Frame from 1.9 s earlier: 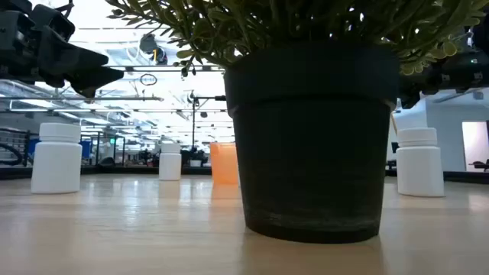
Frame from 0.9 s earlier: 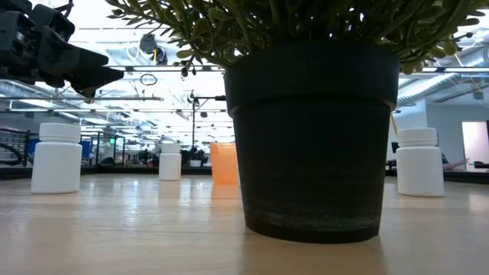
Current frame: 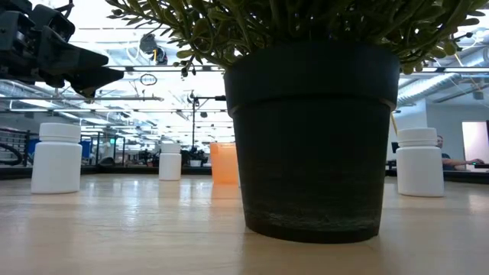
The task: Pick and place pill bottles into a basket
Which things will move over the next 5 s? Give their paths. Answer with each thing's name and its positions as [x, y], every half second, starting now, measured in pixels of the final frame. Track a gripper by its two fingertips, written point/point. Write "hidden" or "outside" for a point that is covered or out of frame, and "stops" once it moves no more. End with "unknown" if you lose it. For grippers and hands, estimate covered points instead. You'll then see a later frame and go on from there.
robot's right gripper: [369, 126]/[373, 126] [370, 143]/[372, 141] [372, 154]/[374, 152] [368, 154]/[370, 151] [367, 154]/[370, 152] [369, 154]/[373, 152] [369, 153]/[372, 153] [380, 164]/[381, 163] [338, 124]/[340, 125] [307, 95]/[308, 97] [297, 119]/[298, 120]

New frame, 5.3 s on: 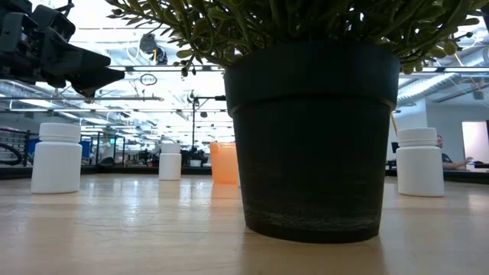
robot's left gripper: [124, 77]/[109, 64] [124, 77]/[109, 65] [124, 77]/[109, 65] [124, 77]/[109, 64] [124, 77]/[109, 64] [127, 80]/[119, 67] [140, 87]/[141, 77] [164, 129]/[168, 122] [170, 147]/[175, 142] [173, 155]/[178, 151] [179, 150]/[181, 148]
robot's right gripper: [295, 130]/[296, 132] [294, 145]/[294, 146] [299, 152]/[298, 154] [295, 154]/[296, 156] [284, 125]/[287, 132] [282, 7]/[282, 26] [306, 16]/[305, 36] [309, 6]/[305, 27] [309, 7]/[305, 29] [309, 7]/[305, 29] [309, 12]/[306, 33]

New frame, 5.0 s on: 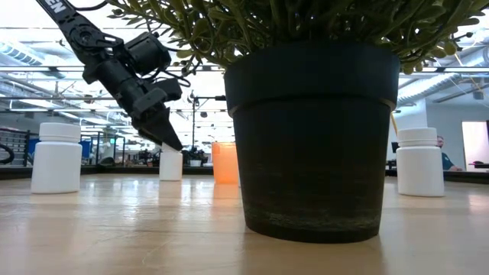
white pill bottle: [171, 162] [194, 113] [216, 112] [224, 138] [222, 154] [216, 160] stops
orange plastic basket: [248, 163] [248, 163] [248, 163] [246, 163] [243, 163] [235, 163] stops
robot's left gripper: [179, 150]/[181, 148] [196, 106]/[197, 102] [223, 93]/[223, 90] [233, 133]/[233, 130] [226, 142]/[226, 140] [220, 147]/[221, 144] [230, 138]/[233, 129] [204, 62]/[190, 35] [115, 67]/[88, 36] [75, 117]/[36, 105] [70, 146]/[26, 142]
robot's right gripper: [309, 12]/[306, 33] [307, 16]/[306, 36] [307, 20]/[306, 40] [307, 23]/[307, 43] [307, 24]/[307, 43] [307, 24]/[307, 43] [307, 24]/[307, 44] stops

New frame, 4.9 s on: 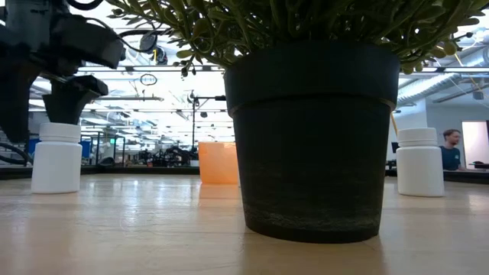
white pill bottle: [216, 162] [216, 162] [216, 162] [216, 162] [216, 162] [216, 162] [216, 162] [216, 162] [212, 162] [207, 162] [202, 162]
white pill bottle: [57, 158] [57, 158] [63, 158] [110, 139] [199, 70] hidden hidden [220, 128] [210, 137] [201, 150] [197, 160]
orange plastic basket: [235, 163] [235, 163] [235, 163] [235, 163] [235, 163] [235, 163] [235, 163] [235, 163] [230, 163] [224, 163] [218, 163]
robot's left gripper: [67, 145]/[22, 142] [81, 144]/[41, 139] [86, 143]/[61, 141] [127, 123]/[111, 123] [209, 61]/[206, 64] [233, 67]/[232, 66] [238, 104]/[235, 103] [218, 115]/[214, 114] [207, 120]/[202, 119] [203, 138]/[198, 137] [201, 148]/[195, 147]

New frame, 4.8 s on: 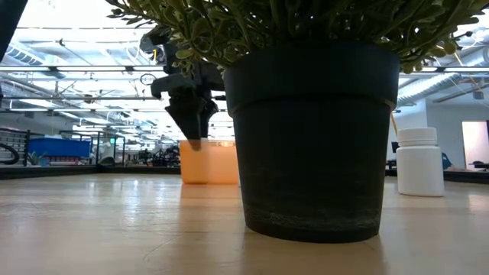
robot's left gripper: [201, 150]/[196, 149] [206, 145]/[193, 142] [219, 108]/[210, 103] [227, 22]/outside [227, 20]/outside outside outside [204, 10]/outside [204, 72]/[188, 63] [227, 56]/[205, 53] [234, 66]/[225, 62]
robot's right gripper: [309, 31]/[308, 49] [309, 31]/[308, 49] [309, 35]/[309, 52] [335, 59]/[335, 71] [361, 25]/[353, 43] [381, 18]/[369, 40] [398, 14]/[383, 37] [369, 2]/[358, 27] [325, 17]/[327, 36] [316, 26]/[320, 44] [311, 32]/[315, 51]

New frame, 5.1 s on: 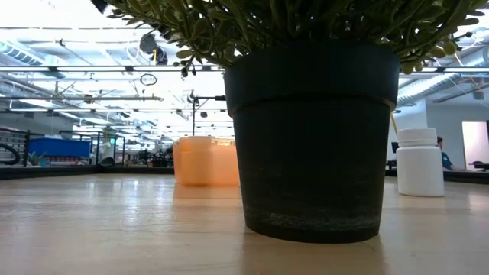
robot's left gripper: [223, 49]/[216, 42] [164, 34]/[159, 18] [150, 52]/[145, 37] [150, 57]/[146, 41] [145, 77]/[145, 62] [141, 82]/[141, 65] [140, 84]/[140, 68] stops
robot's right gripper: [310, 34]/[313, 52] [311, 24]/[314, 43] [311, 24]/[314, 43] [311, 24]/[314, 43] [311, 22]/[313, 42] [299, 34]/[301, 53] [259, 50]/[265, 64] [239, 81]/[247, 95] [244, 109]/[252, 119] [247, 127]/[256, 139] [245, 125]/[255, 139]

